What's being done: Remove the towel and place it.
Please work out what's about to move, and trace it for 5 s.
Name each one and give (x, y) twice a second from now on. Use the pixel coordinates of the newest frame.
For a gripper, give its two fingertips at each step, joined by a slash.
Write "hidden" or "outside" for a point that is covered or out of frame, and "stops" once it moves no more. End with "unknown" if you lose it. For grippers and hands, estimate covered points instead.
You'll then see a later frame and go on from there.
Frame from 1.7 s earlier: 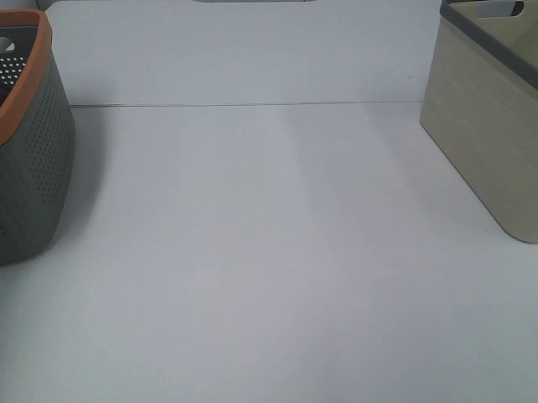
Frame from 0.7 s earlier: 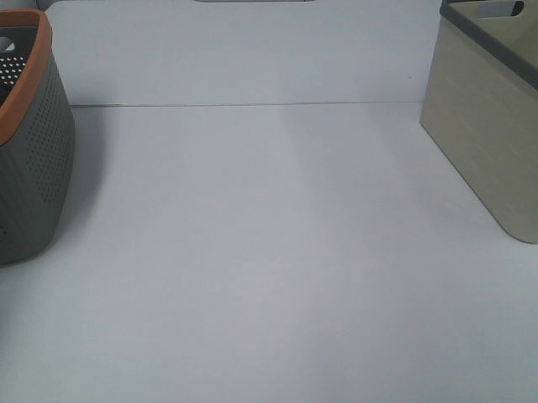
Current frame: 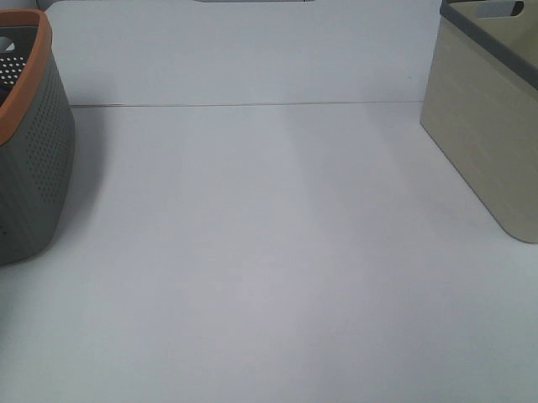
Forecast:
brown towel: hidden hidden hidden hidden hidden hidden hidden hidden hidden (18, 44) (54, 51)

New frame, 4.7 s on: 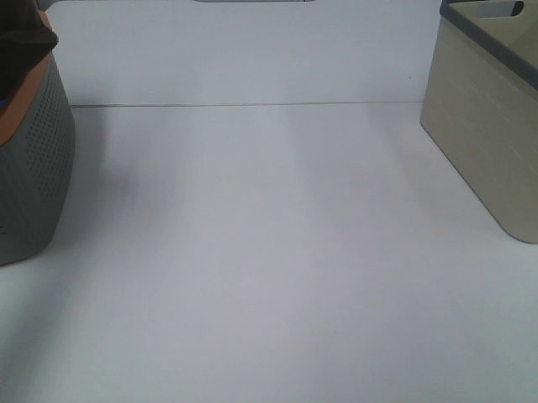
brown towel: (20, 42) (90, 58) (244, 65) (253, 72) (305, 100) (342, 115) (353, 114) (356, 103) (369, 105) (364, 101) (374, 101)
right gripper: outside outside outside (437, 80)/(480, 50) (416, 76)/(435, 61) (399, 78)/(404, 72) (393, 86)/(398, 79) (380, 101)/(388, 94) (375, 86)/(387, 79) (354, 127)/(379, 112) (382, 142)/(394, 132)

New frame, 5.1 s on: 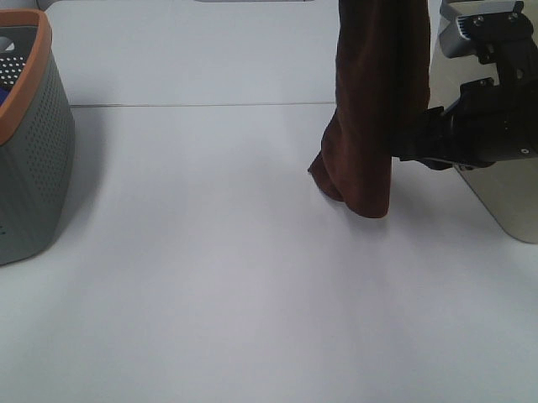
brown towel: (377, 101) (368, 104) (343, 119) (333, 99) (328, 101) (323, 96) (313, 99) (294, 69) (281, 83) (277, 136) (279, 169)
left gripper: outside outside (346, 17)/(353, 20) outside outside outside outside outside (232, 44)/(239, 42) (218, 125)/(225, 123) (203, 179)/(210, 177)
right gripper: (390, 146)/(398, 138) (396, 147)/(401, 140) (415, 120)/(418, 113) (453, 37)/(456, 31) (459, 20)/(462, 13) (456, 17)/(459, 10) (414, 3)/(419, 0) outside (361, 42)/(367, 43) (380, 129)/(387, 133) (389, 185)/(397, 190)

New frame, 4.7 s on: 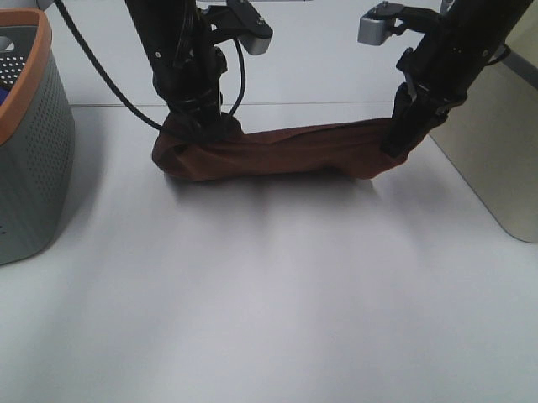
brown towel: (277, 151) (281, 178) (281, 198) (279, 208) (278, 218) (277, 224) stops
left gripper: (205, 144)/(213, 142) (201, 197)/(209, 194) (199, 231)/(206, 229) (201, 239)/(209, 238) (205, 248)/(215, 246) (205, 254)/(216, 251) (191, 237)/(207, 247) (172, 181)/(200, 201) outside outside outside
right gripper: (384, 150)/(393, 155) (391, 202)/(400, 207) (396, 241)/(405, 245) (392, 256)/(401, 261) (383, 255)/(409, 252) (382, 223)/(425, 212) (395, 162)/(445, 149) (424, 109)/(486, 101) outside outside outside

